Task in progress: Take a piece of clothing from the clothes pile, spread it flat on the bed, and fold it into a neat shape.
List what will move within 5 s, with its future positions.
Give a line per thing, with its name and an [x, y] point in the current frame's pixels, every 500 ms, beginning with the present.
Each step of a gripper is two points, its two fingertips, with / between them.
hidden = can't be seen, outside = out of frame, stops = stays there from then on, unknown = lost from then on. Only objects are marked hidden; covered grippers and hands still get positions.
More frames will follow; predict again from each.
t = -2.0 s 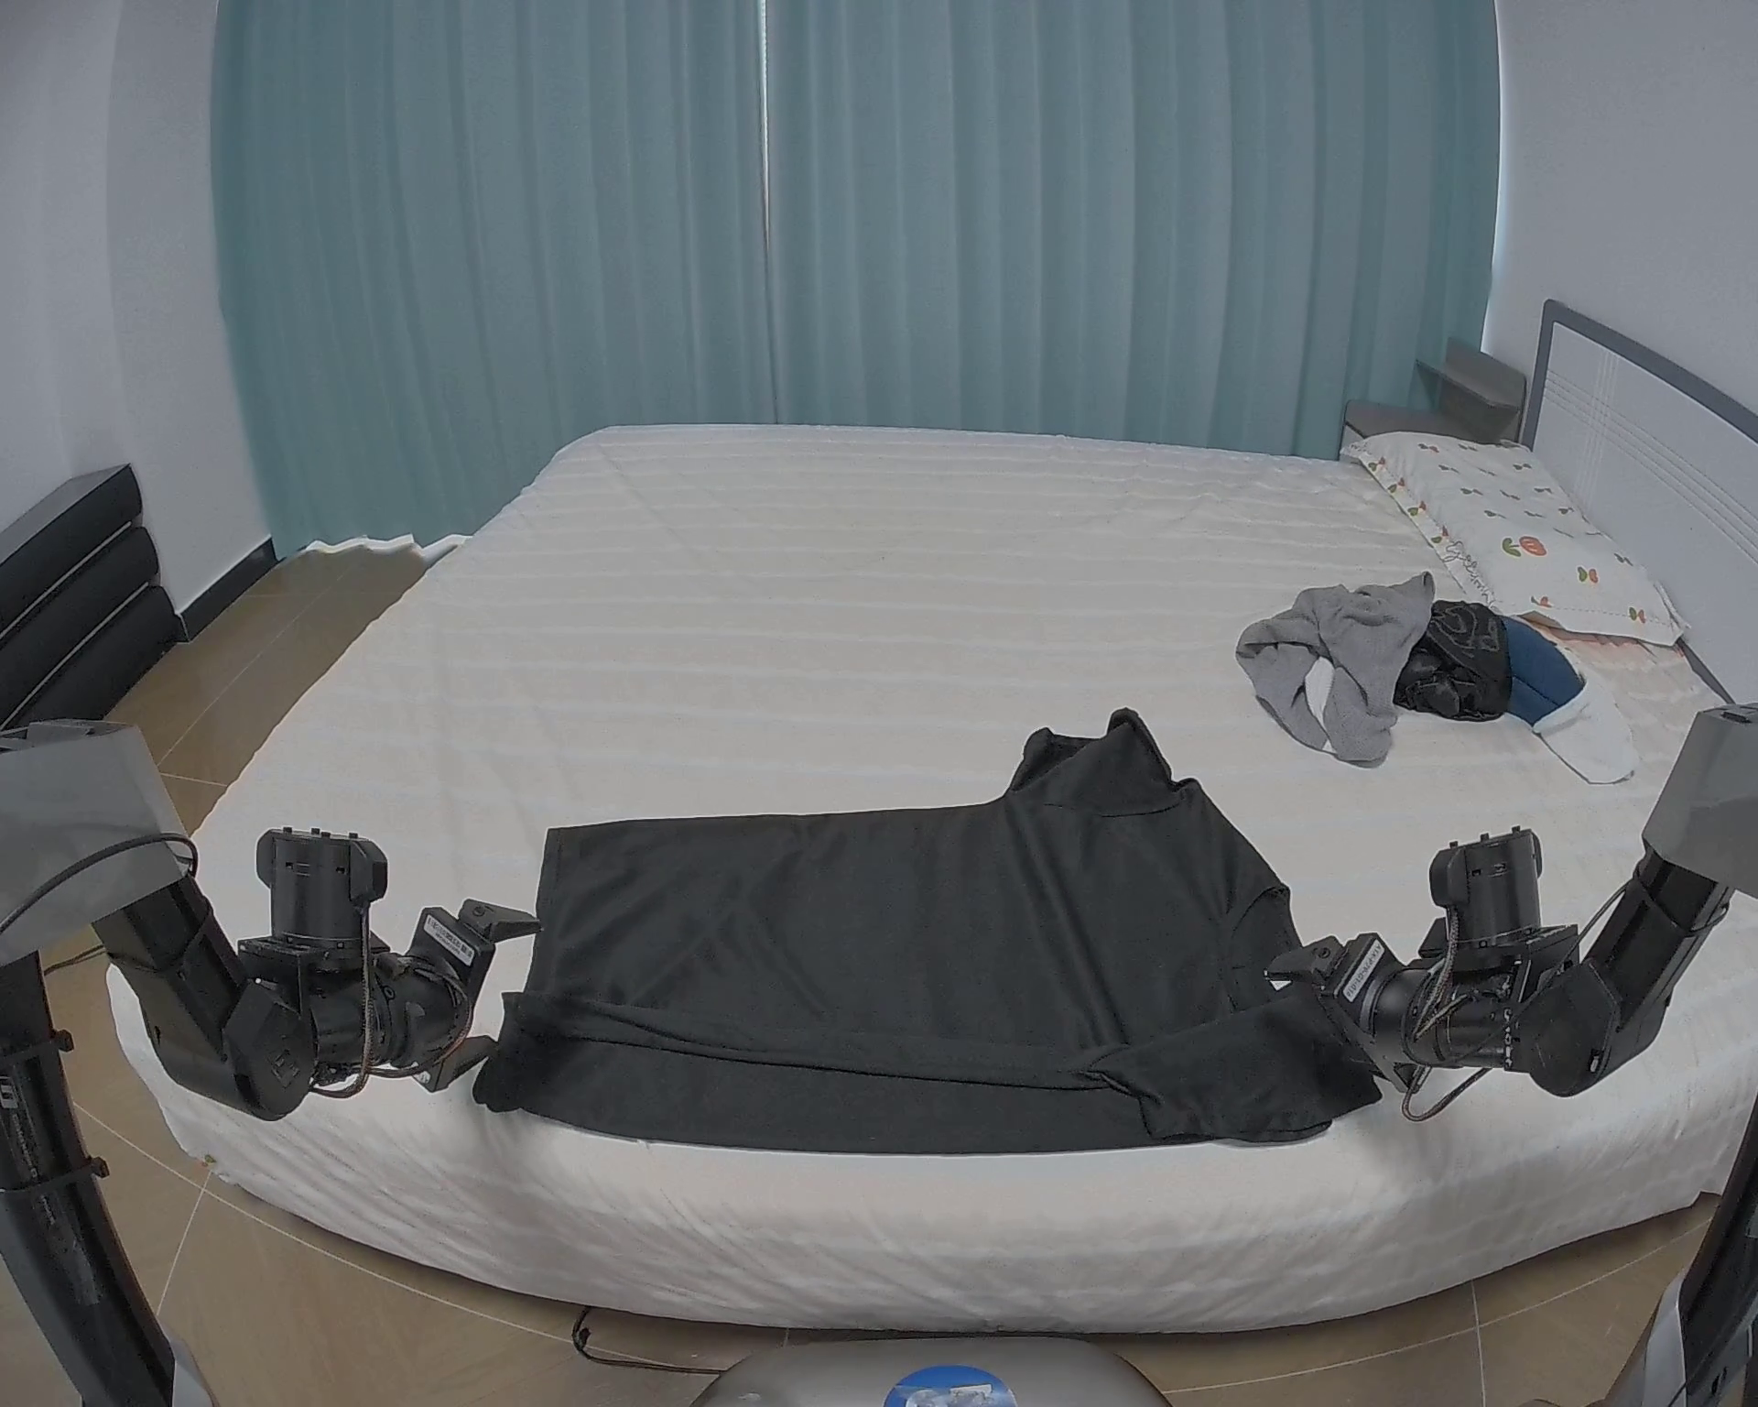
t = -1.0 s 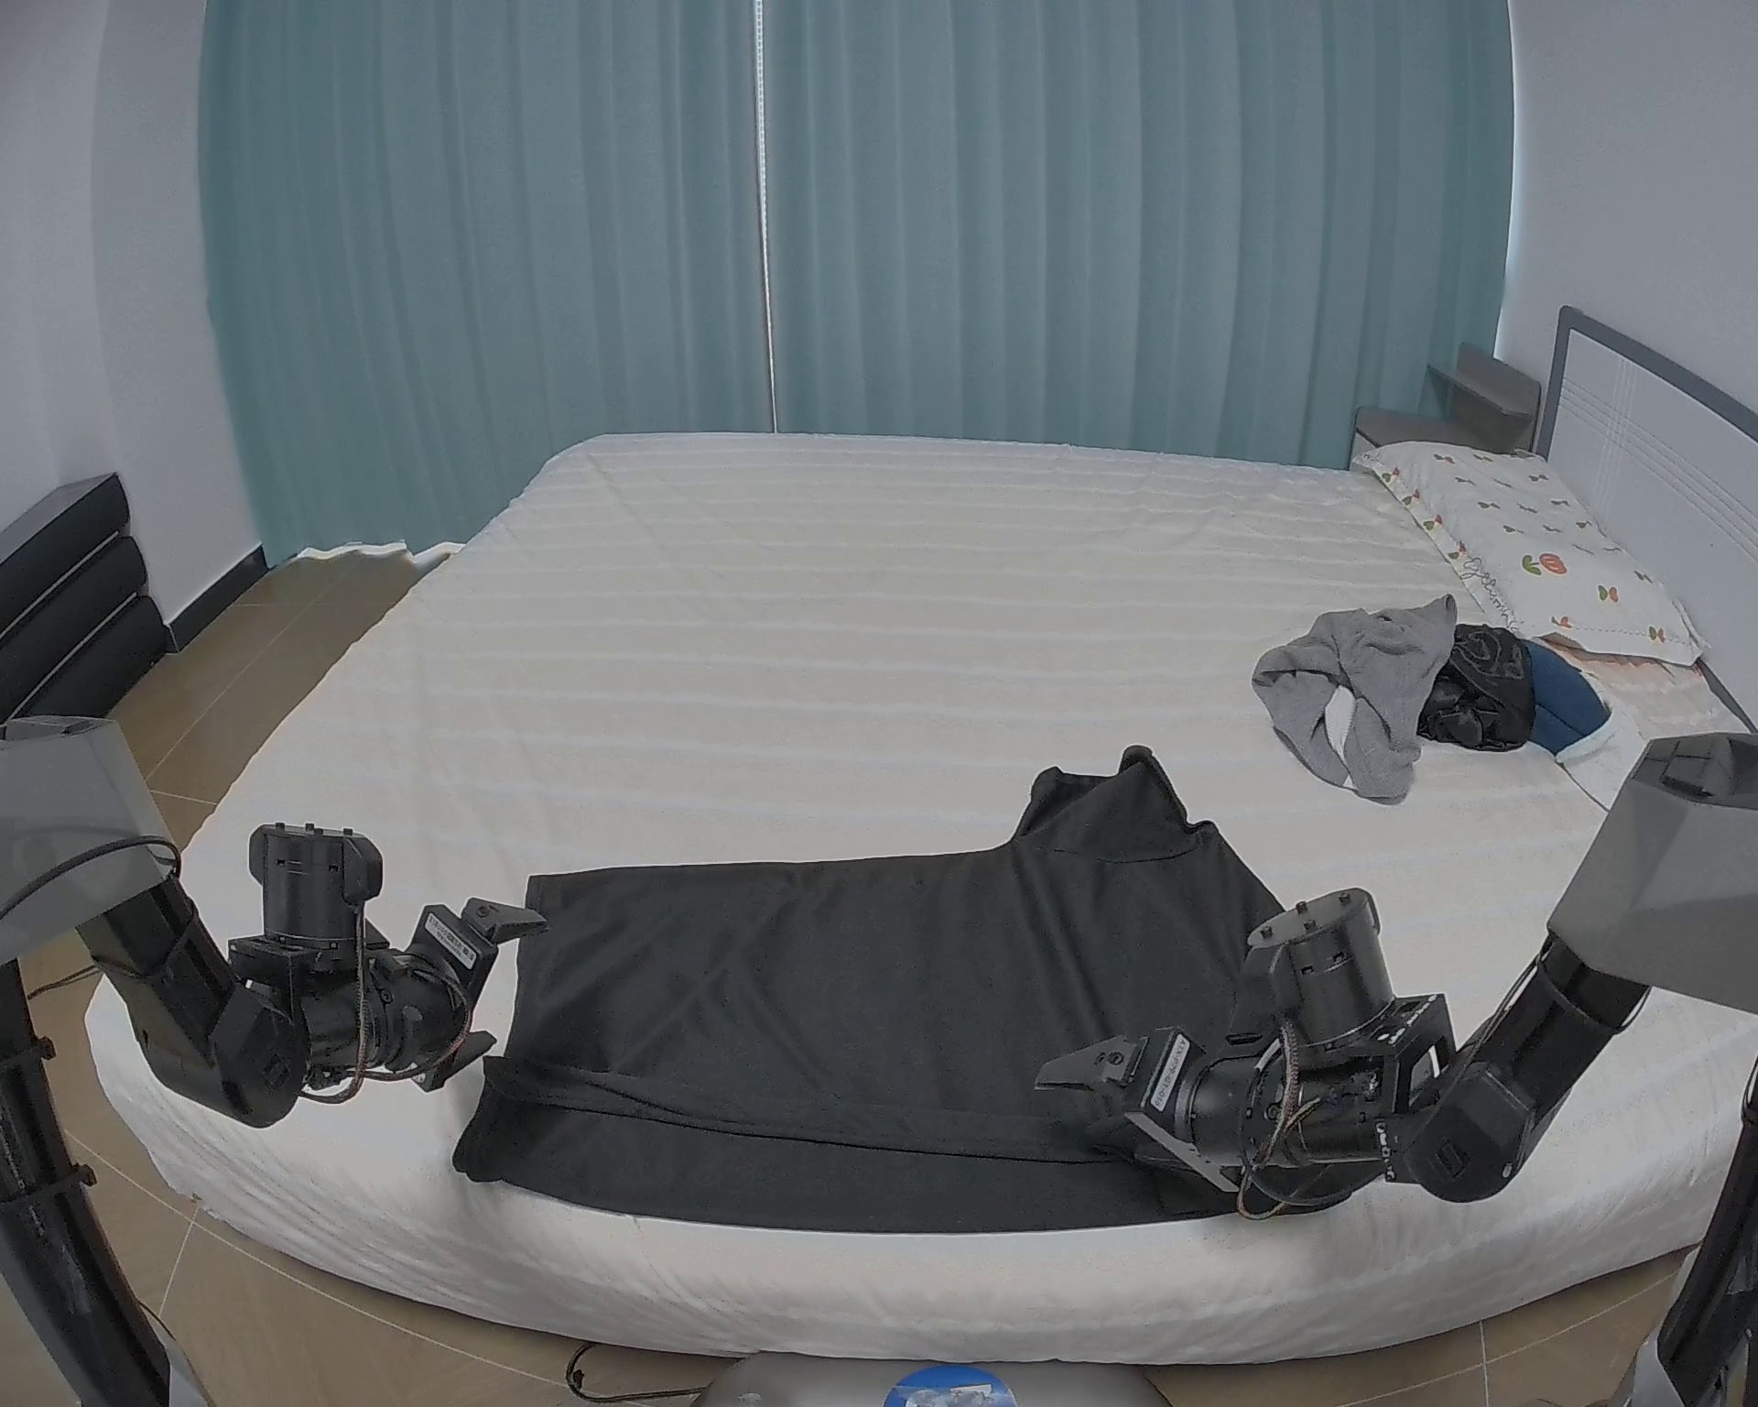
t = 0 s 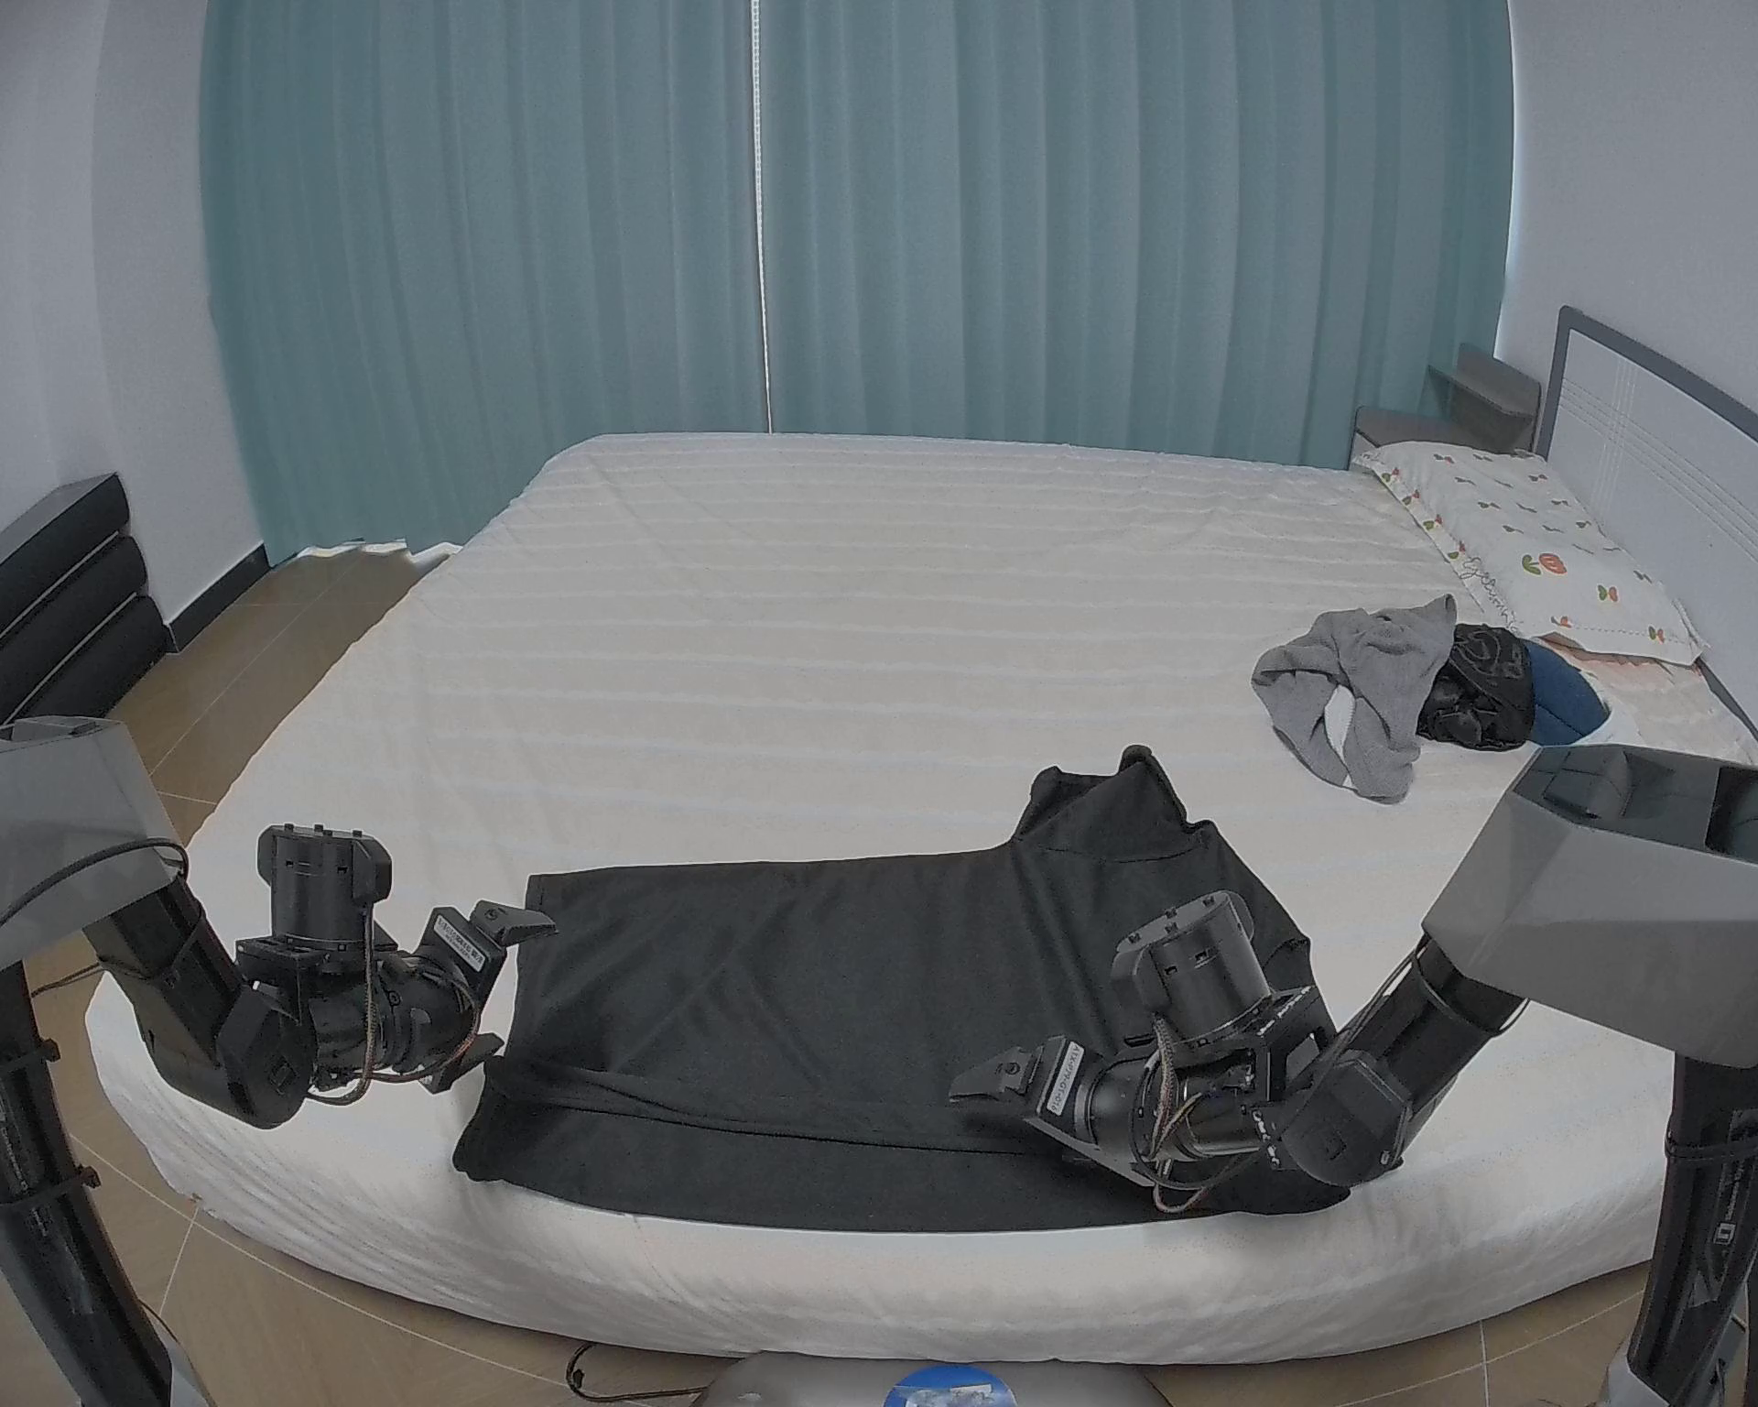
robot's left gripper: [498, 1038]/[549, 929] [500, 1039]/[551, 930] [509, 1044]/[562, 937] [485, 1093]/[560, 1006] [501, 1080]/[562, 1011] [510, 1037]/[514, 1032] stops
robot's right gripper: [959, 1067]/[1064, 1130] [964, 1005]/[1064, 1073] [977, 999]/[1076, 1069] [1064, 952]/[1155, 1031] [1110, 930]/[1199, 1007] [1206, 929]/[1295, 989] [1245, 995]/[1331, 1028] [1244, 1038]/[1330, 1061] [1293, 1069]/[1298, 1069] [1320, 1015]/[1325, 1017] [1315, 1008]/[1319, 1009]

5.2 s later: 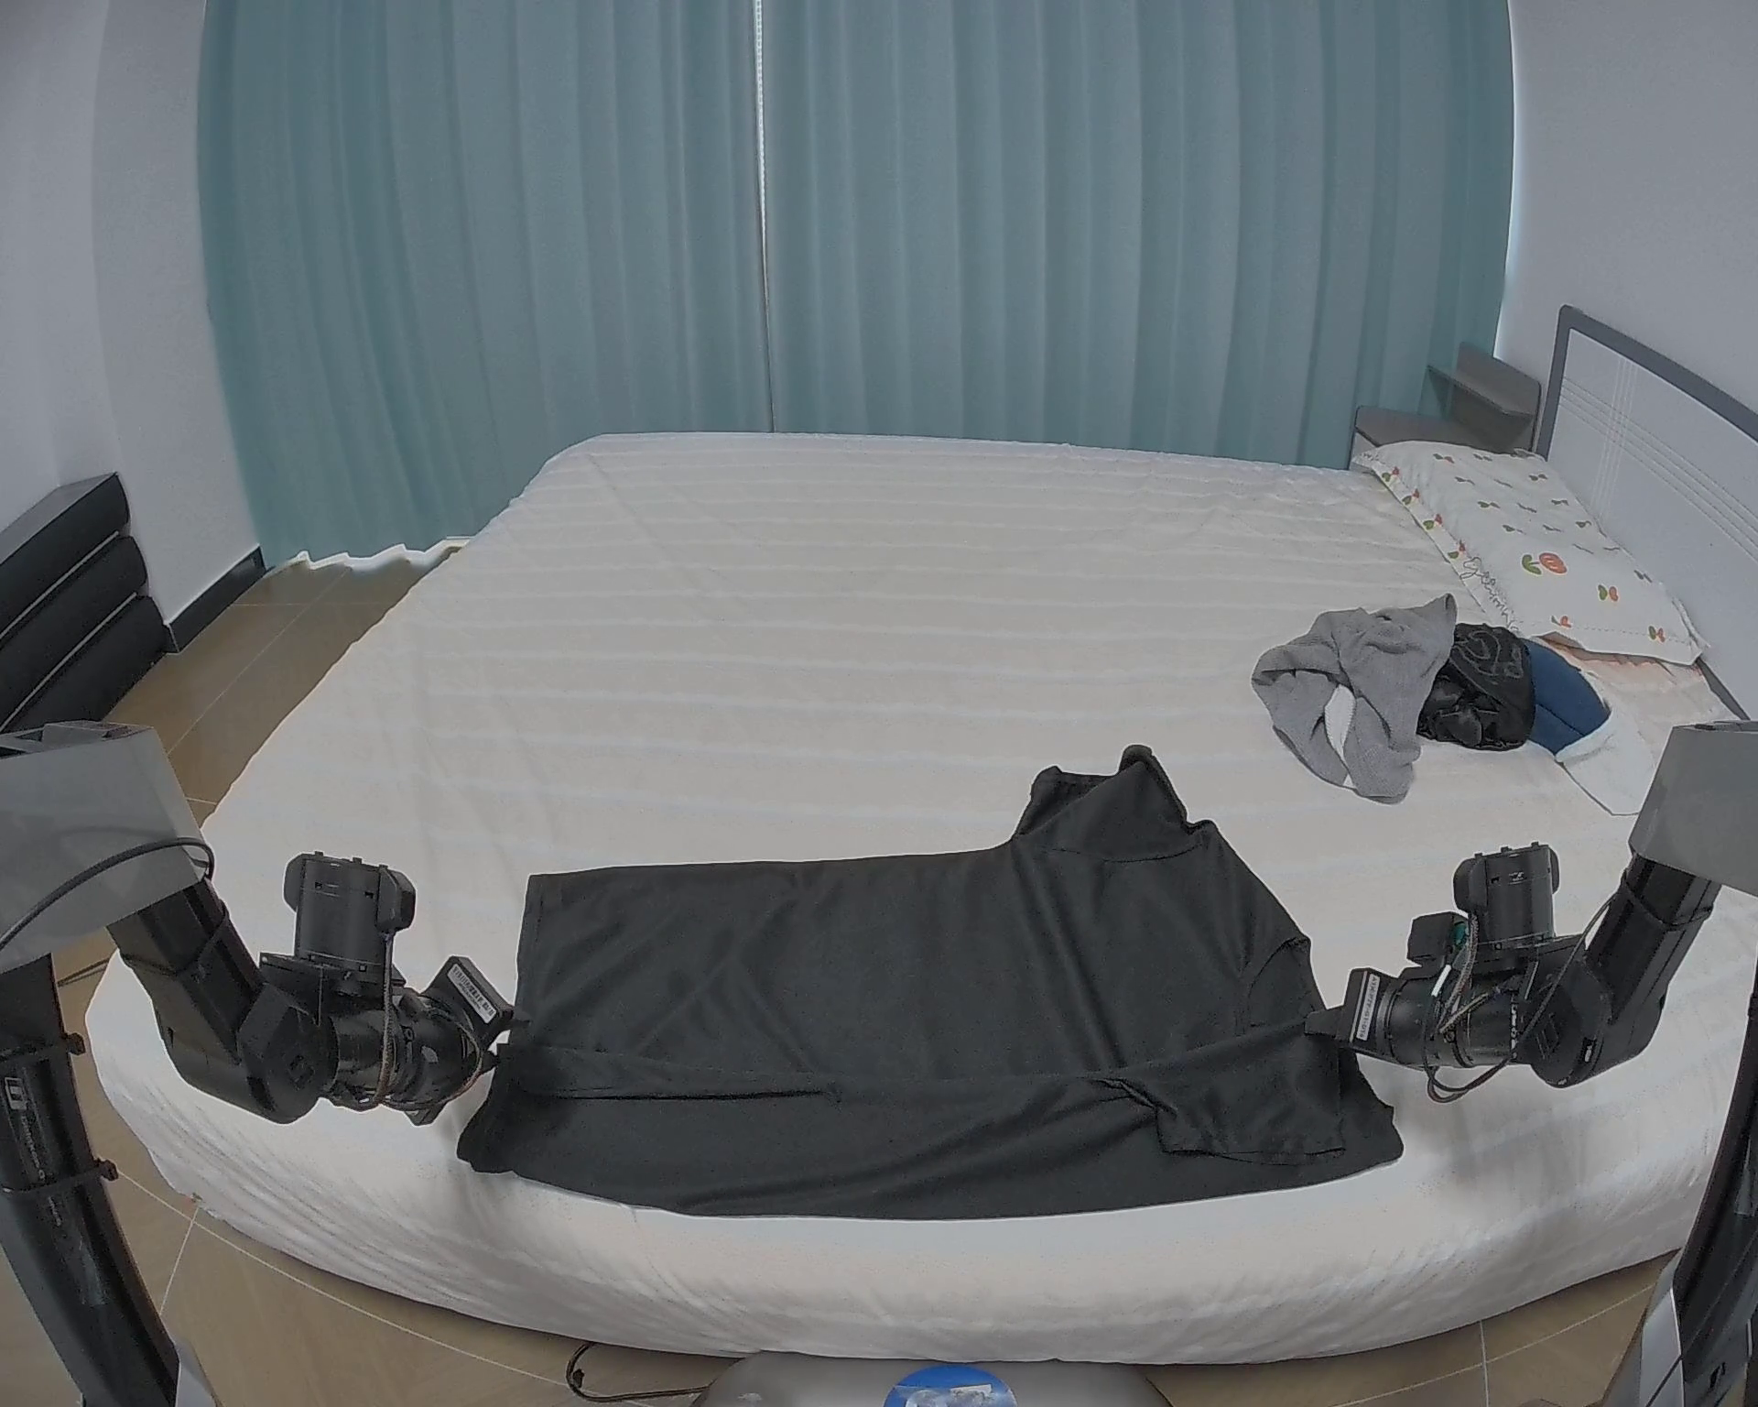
black T-shirt: [948, 1025] [948, 1025] [939, 1030] [927, 1035] [920, 1045] [920, 1060] stops
robot's left gripper: [486, 1063]/[527, 1011] [462, 1061]/[526, 966] [469, 1057]/[530, 958] [465, 1046]/[524, 945] [456, 1012]/[509, 905] [453, 932]/[514, 836] [466, 900]/[537, 829] [490, 919]/[548, 862] [497, 896]/[501, 891] stops
robot's right gripper: [1312, 1011]/[1316, 1013] [1274, 978]/[1351, 1010] [1268, 951]/[1344, 991] [1260, 956]/[1336, 995] [1251, 960]/[1327, 999] [1249, 962]/[1326, 1001] [1241, 968]/[1319, 1006] [1232, 968]/[1310, 1006] [1195, 893]/[1270, 945] [1128, 824]/[1206, 866] [1117, 786]/[1192, 823]

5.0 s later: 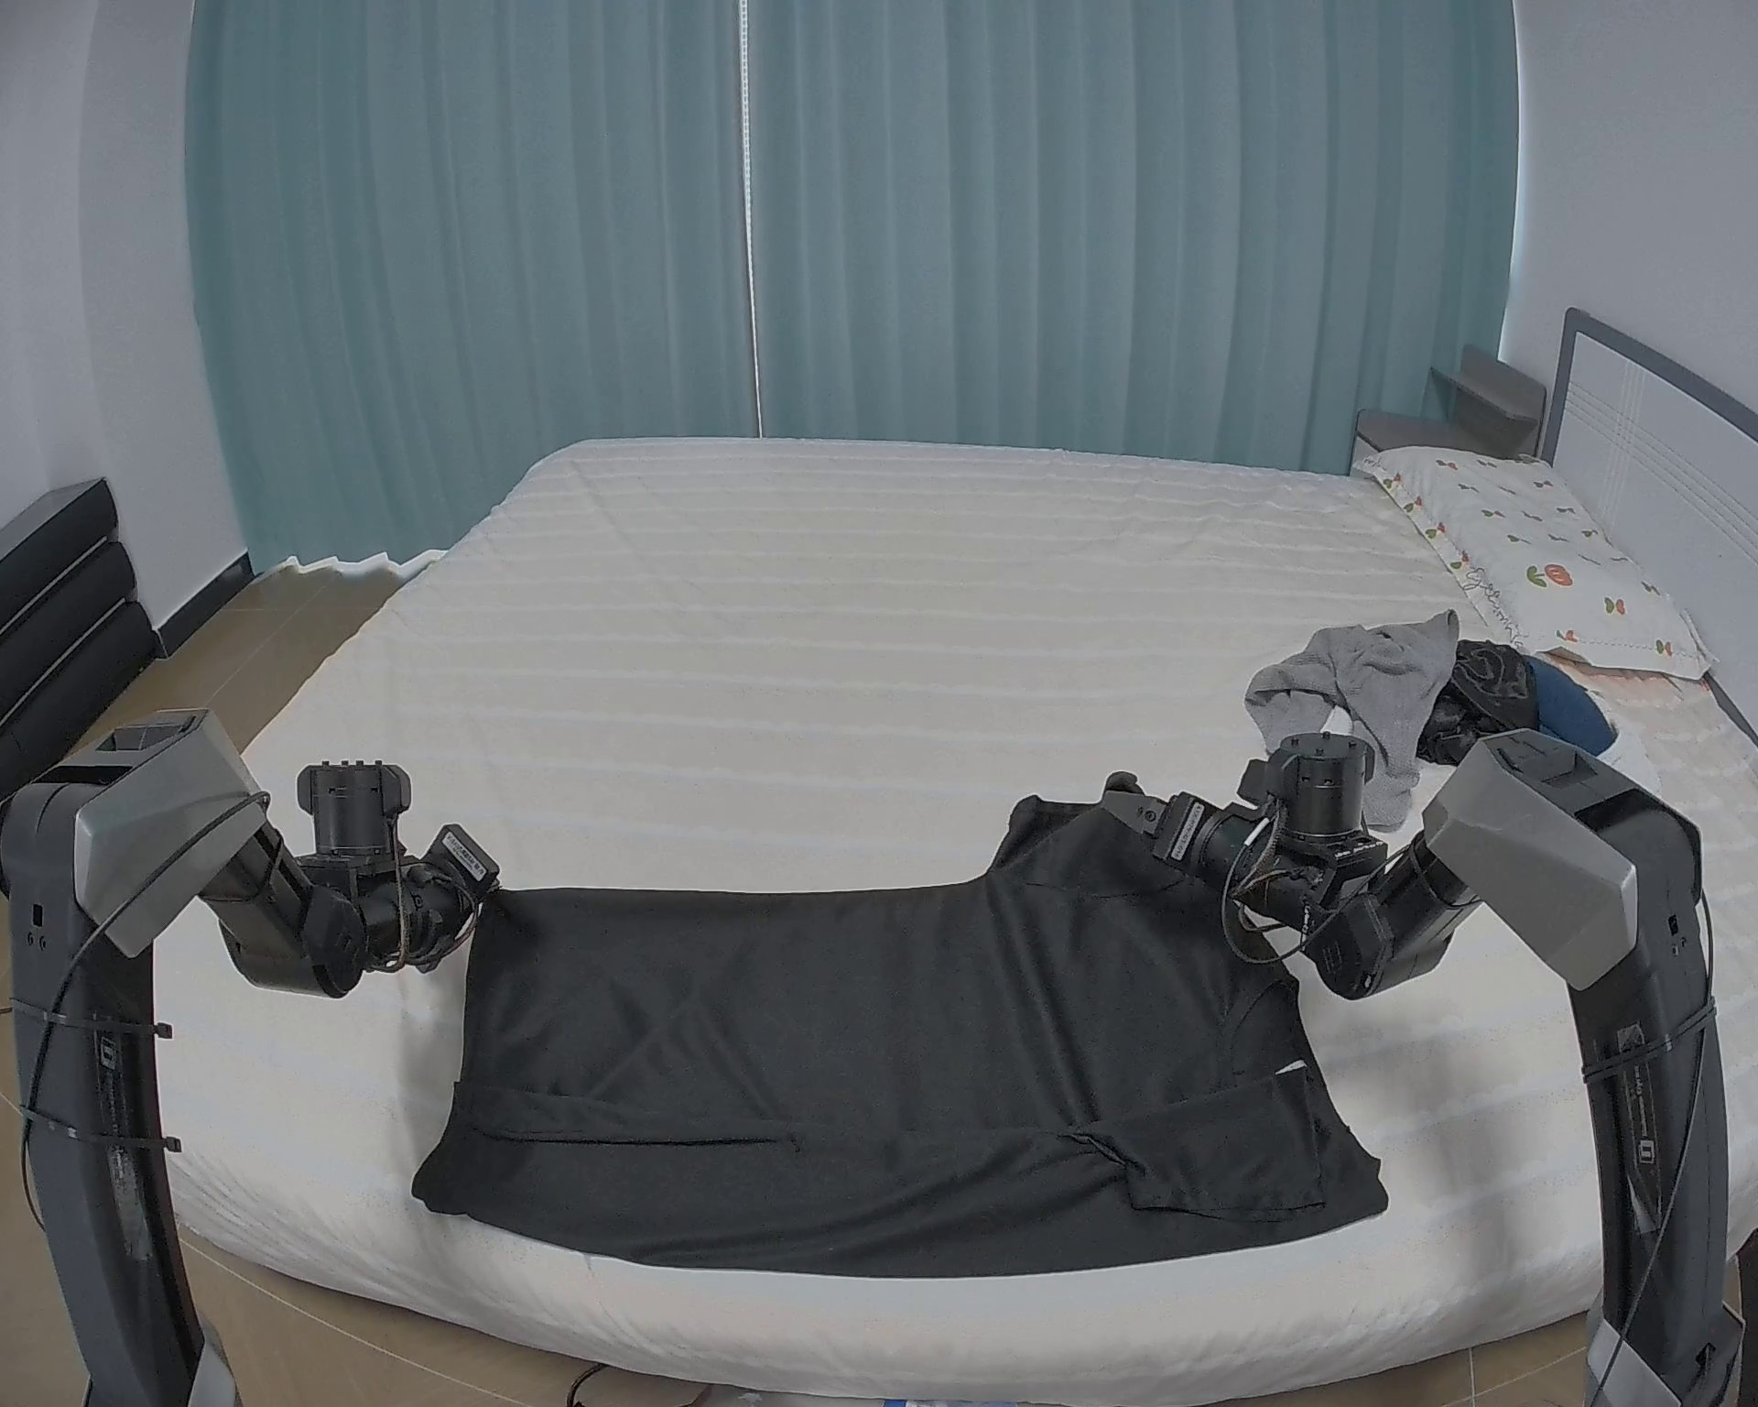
robot's left gripper: [490, 889]/[493, 884] [486, 886]/[490, 881] [484, 884]/[488, 879] [484, 882]/[488, 877] [483, 881]/[487, 876] [479, 880]/[482, 875] [463, 860]/[466, 855] [447, 844]/[450, 839] [446, 842]/[450, 837] [448, 874]/[452, 870] [447, 913]/[452, 909]
robot's right gripper: [1117, 786]/[1192, 823] [1148, 820]/[1167, 828] [1181, 803]/[1185, 805] [1153, 801]/[1222, 839] [1175, 849]/[1194, 857] [1209, 849]/[1213, 851] [1245, 819]/[1248, 822] [1266, 795]/[1269, 798] [1274, 808]/[1277, 811] [1281, 837]/[1284, 840] [1287, 894]/[1290, 896]

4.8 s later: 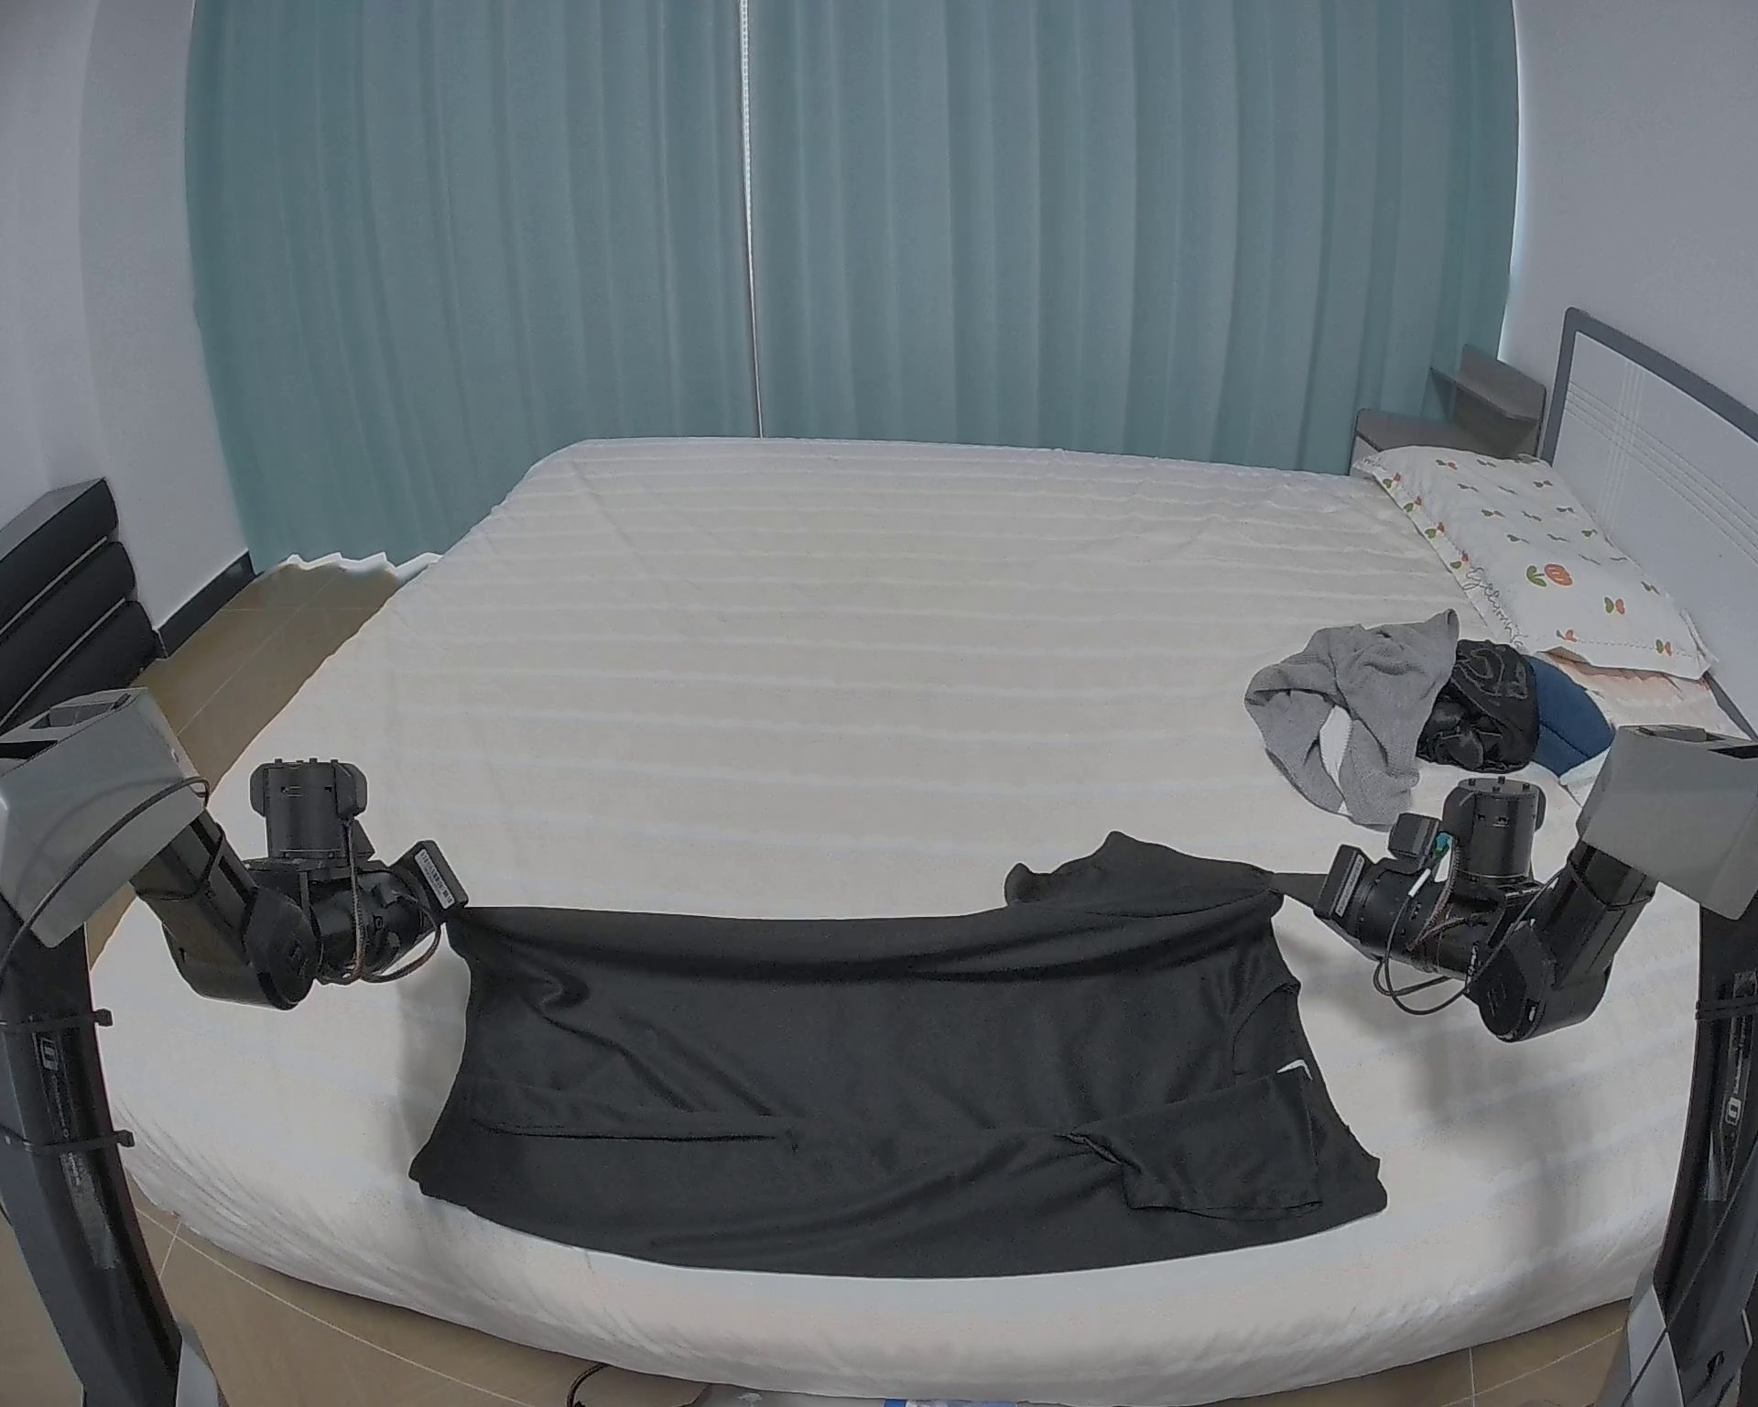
black T-shirt: [906, 1075] [907, 1089] [912, 1107] stops
robot's left gripper: [450, 903]/[455, 899] [439, 923]/[445, 920] [438, 968]/[444, 965] [444, 1041]/[449, 1038] [443, 1068]/[449, 1065] [402, 1078]/[493, 1031] [438, 1026]/[515, 955] [482, 1000]/[494, 988] [463, 969]/[467, 964] stops
robot's right gripper: [1283, 876]/[1286, 878] [1303, 905]/[1306, 907] [1316, 952]/[1319, 954] [1328, 999]/[1331, 1000] [1329, 1041]/[1334, 1041] [1307, 1006]/[1369, 1023] [1291, 964]/[1345, 1005] [1278, 947]/[1333, 993] [1264, 937]/[1315, 984] [1292, 957]/[1296, 960] [1309, 946]/[1313, 948]

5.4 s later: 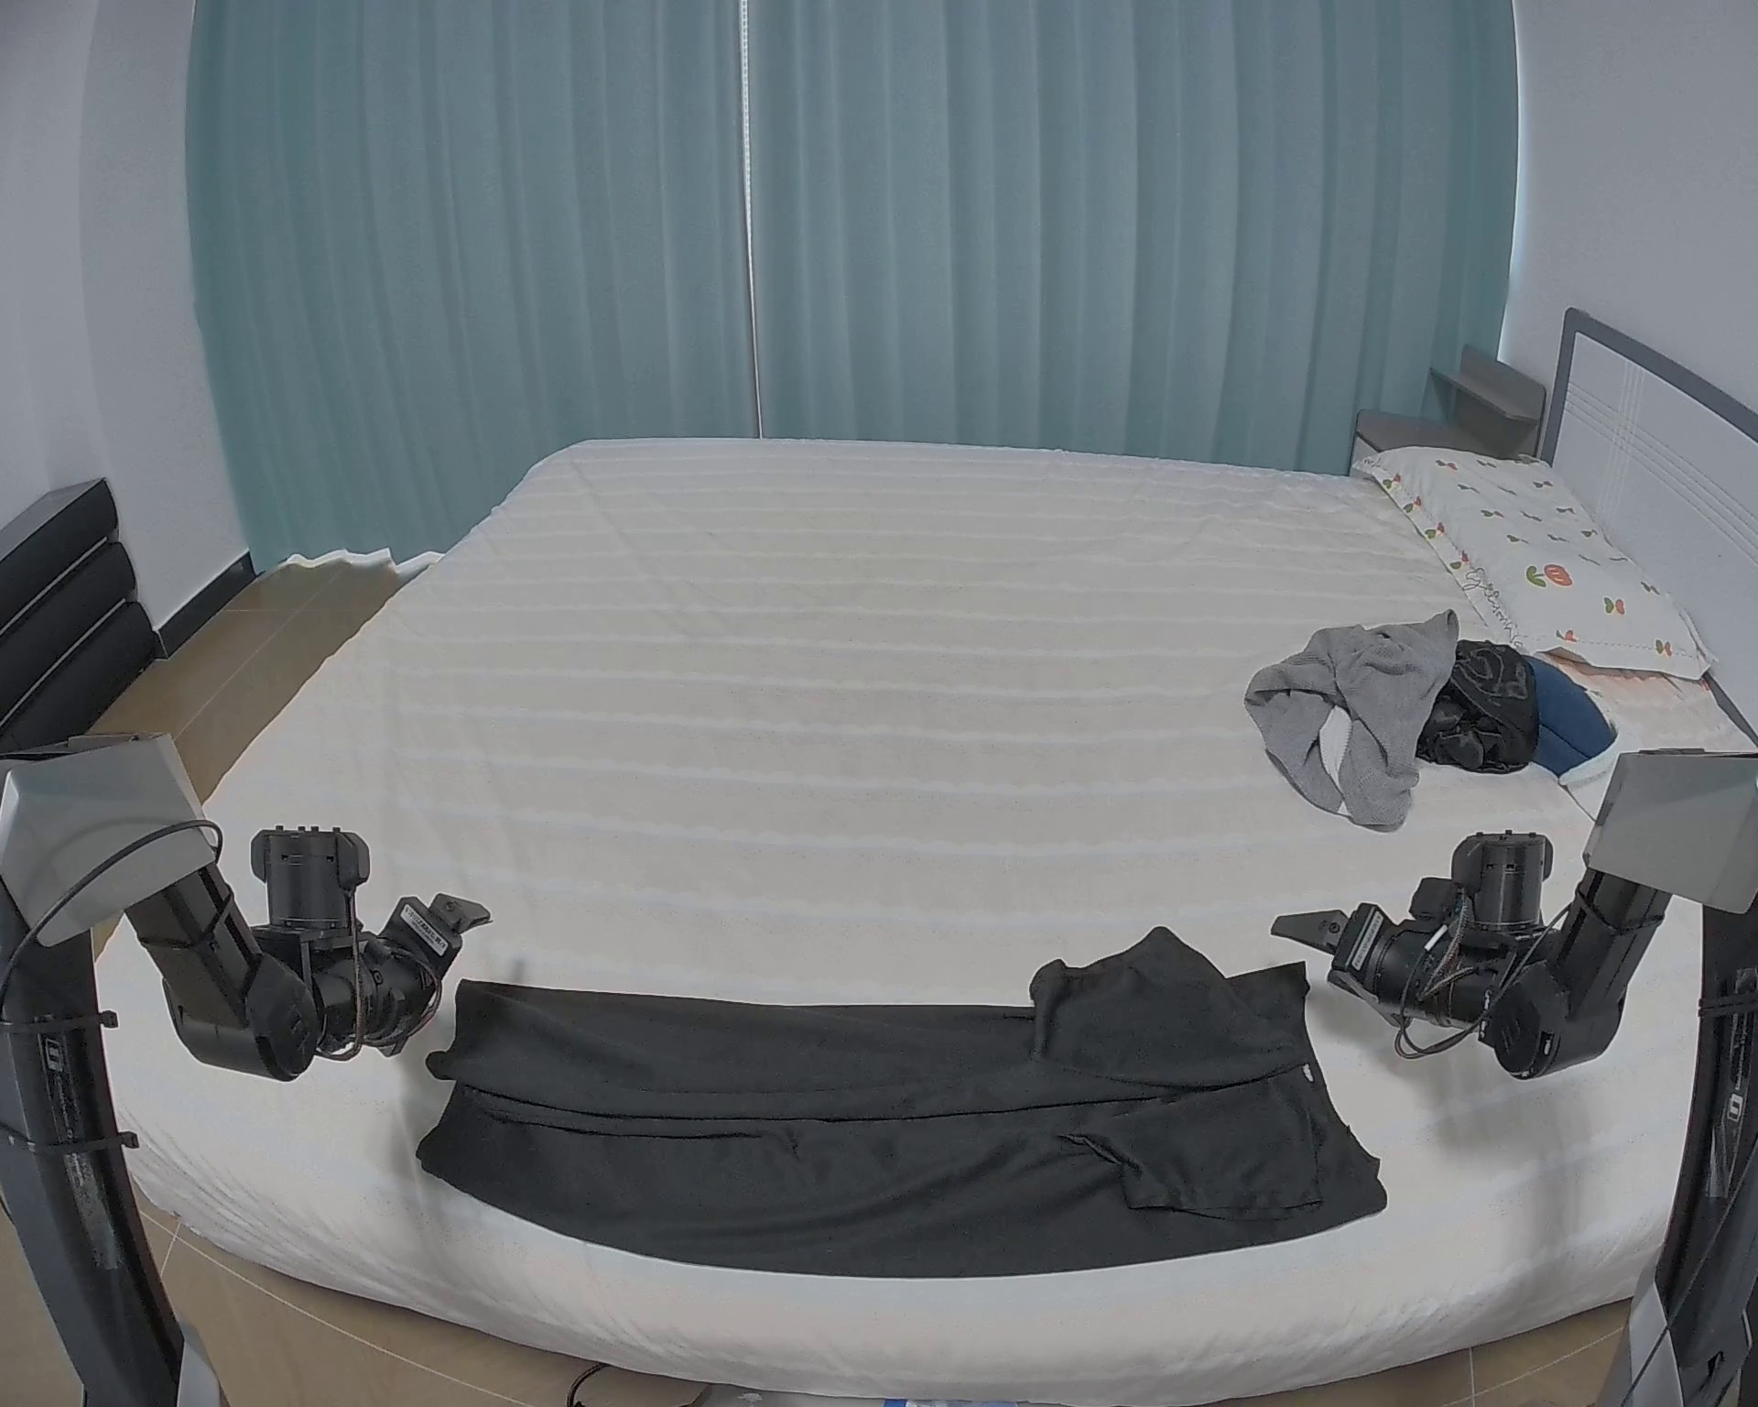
robot's left gripper: [428, 1011]/[484, 919] [440, 1071]/[501, 987] [455, 1011]/[459, 1005] [446, 978]/[450, 972] [447, 978]/[450, 973] [449, 969]/[452, 964] [443, 876]/[447, 870] [441, 987]/[446, 983] [468, 1069]/[476, 1064] [421, 1072]/[504, 1010] [446, 1004]/[512, 928]
robot's right gripper: [1284, 907]/[1340, 963] [1293, 918]/[1354, 980] [1262, 970]/[1333, 1041] [1234, 965]/[1310, 1036] [1235, 991]/[1292, 1038] [1266, 999]/[1271, 1004] [1288, 830]/[1292, 836] [1290, 952]/[1295, 956] [1289, 1021]/[1295, 1024] [1271, 963]/[1356, 1016] [1271, 916]/[1342, 985]

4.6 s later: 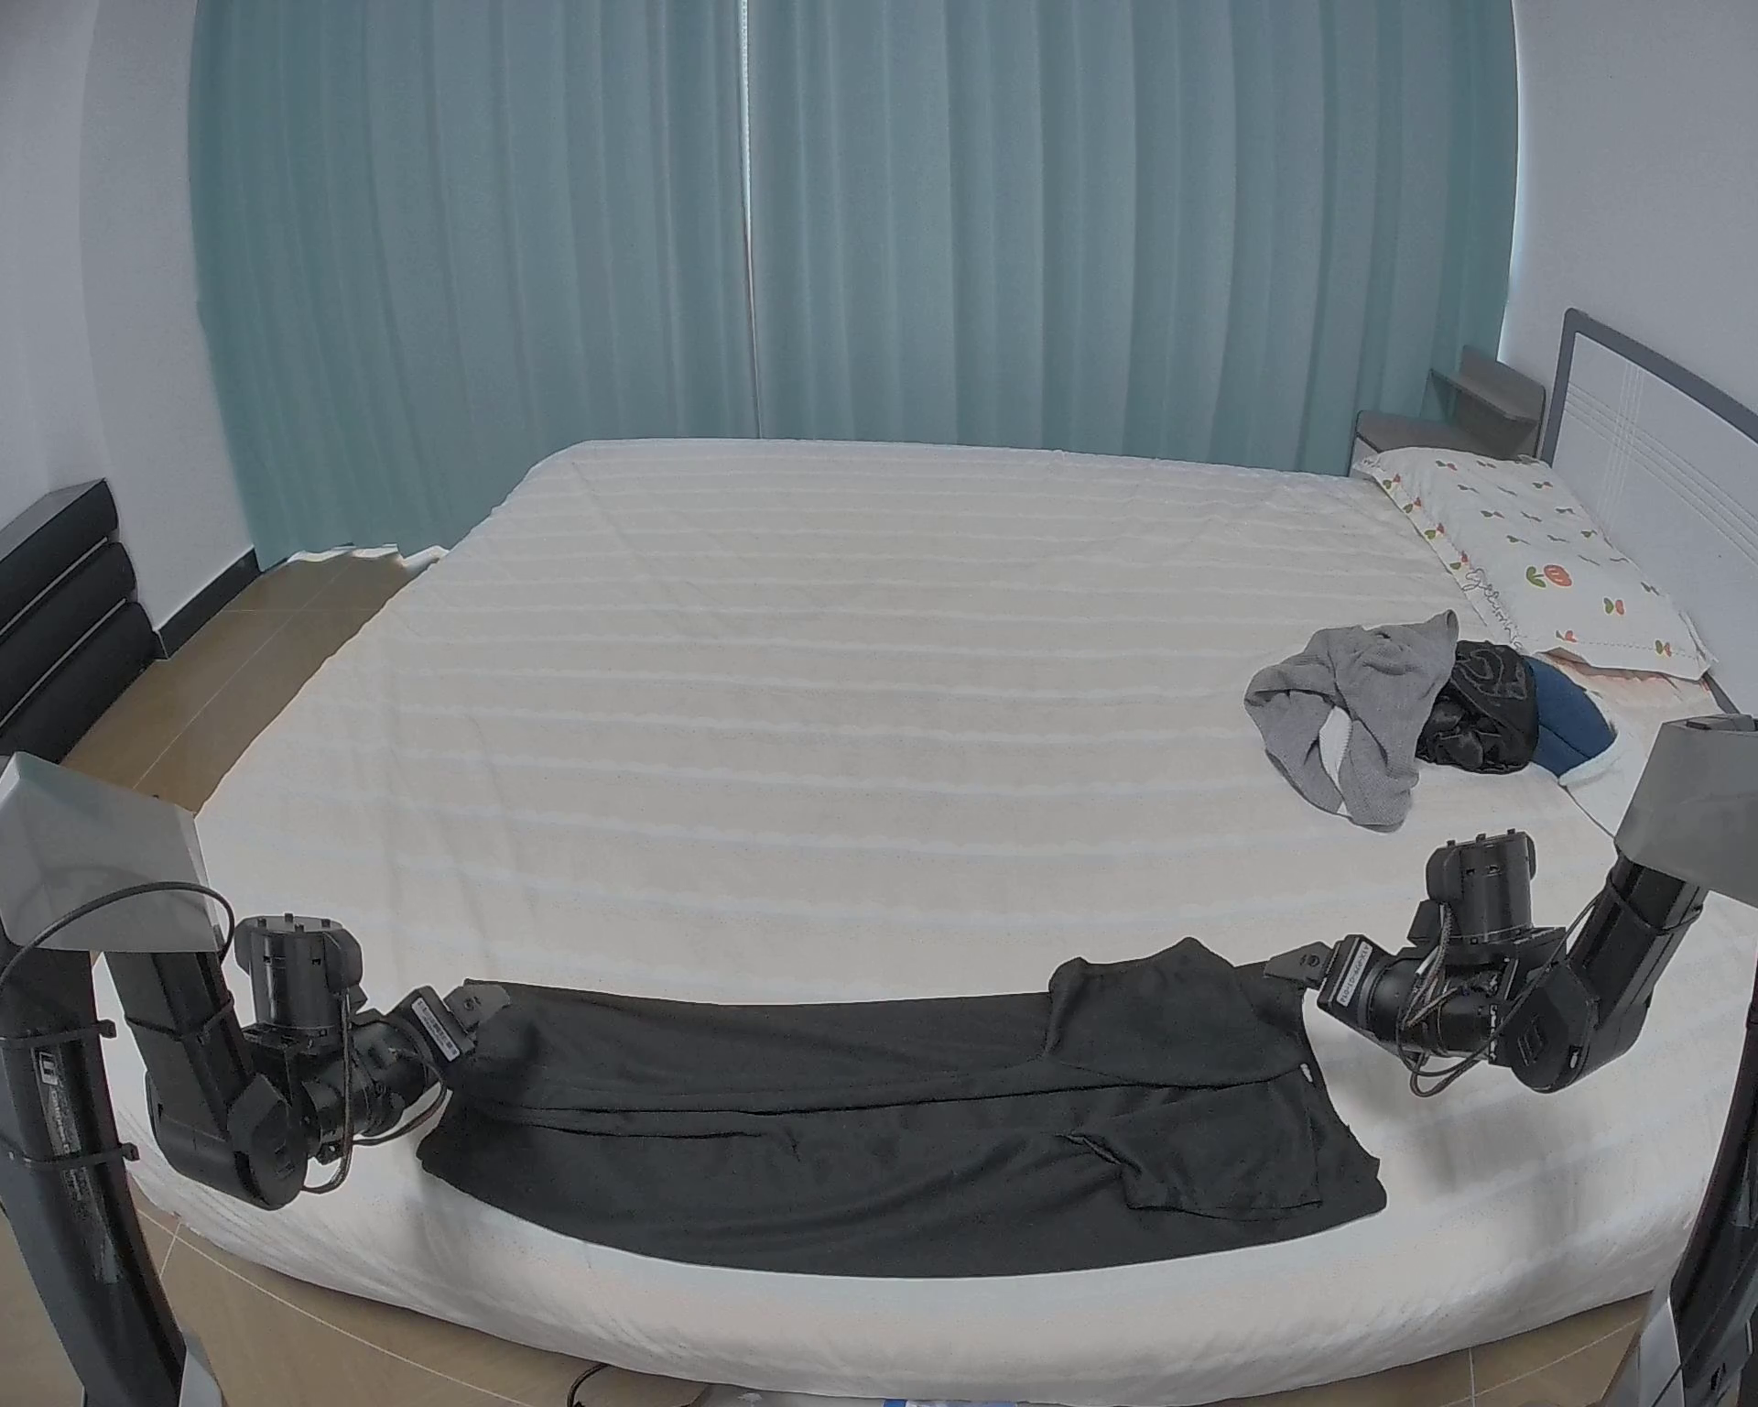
black T-shirt: [904, 1116] [904, 1116] [901, 1113] [900, 1112] [899, 1110] [900, 1110] [903, 1097] [907, 1081] stops
robot's left gripper: [420, 1057]/[498, 988] [459, 999]/[511, 941] [459, 957]/[462, 952] [459, 956]/[462, 951] [459, 943]/[462, 939] [438, 980]/[485, 904] [415, 1031]/[470, 946] [427, 1094]/[502, 1028] [455, 1116]/[498, 1083] [448, 1138]/[454, 1135] [398, 1137]/[487, 1097]
robot's right gripper: [1275, 953]/[1358, 1008] [1270, 914]/[1340, 983] [1252, 908]/[1316, 979] [1253, 917]/[1301, 972] [1304, 935]/[1307, 939] [1286, 914]/[1320, 957] [1291, 907]/[1349, 982] stops

